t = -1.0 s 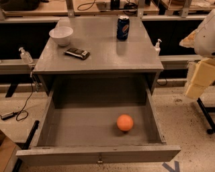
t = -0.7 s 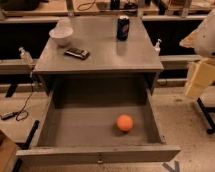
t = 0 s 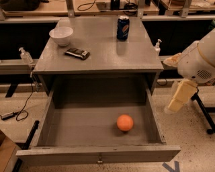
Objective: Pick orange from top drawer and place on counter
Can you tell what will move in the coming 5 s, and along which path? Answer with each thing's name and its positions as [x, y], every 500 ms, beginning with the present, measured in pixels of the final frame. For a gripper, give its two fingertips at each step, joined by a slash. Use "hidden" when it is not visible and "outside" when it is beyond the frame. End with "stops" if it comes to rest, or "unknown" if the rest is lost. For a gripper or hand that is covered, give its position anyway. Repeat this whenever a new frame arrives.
orange: [125, 123] [125, 123] [125, 123] [125, 123] [125, 123] [125, 123] [125, 123] [125, 123] [125, 123] [124, 121] [121, 120]
robot gripper: [167, 111]/[164, 62] [159, 116]/[155, 70] [147, 122]/[145, 78] [139, 125]/[138, 83] [132, 128]/[133, 90] [130, 130]/[132, 92] [128, 132]/[132, 94] [126, 133]/[131, 98] [124, 134]/[129, 106] [123, 131]/[126, 112] [120, 129]/[123, 113]

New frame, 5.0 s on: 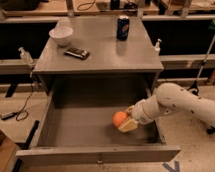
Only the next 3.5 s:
orange: [121, 120] [125, 110] [132, 92] [137, 66] [137, 40] [133, 44] [129, 48] [126, 50]
robot gripper: [120, 129]/[123, 113] [124, 120]/[127, 103] [131, 102]/[134, 85] [135, 77]/[139, 59] [135, 51]/[138, 34] [131, 54]/[134, 38] [127, 57]/[131, 42] [124, 59]/[128, 45]

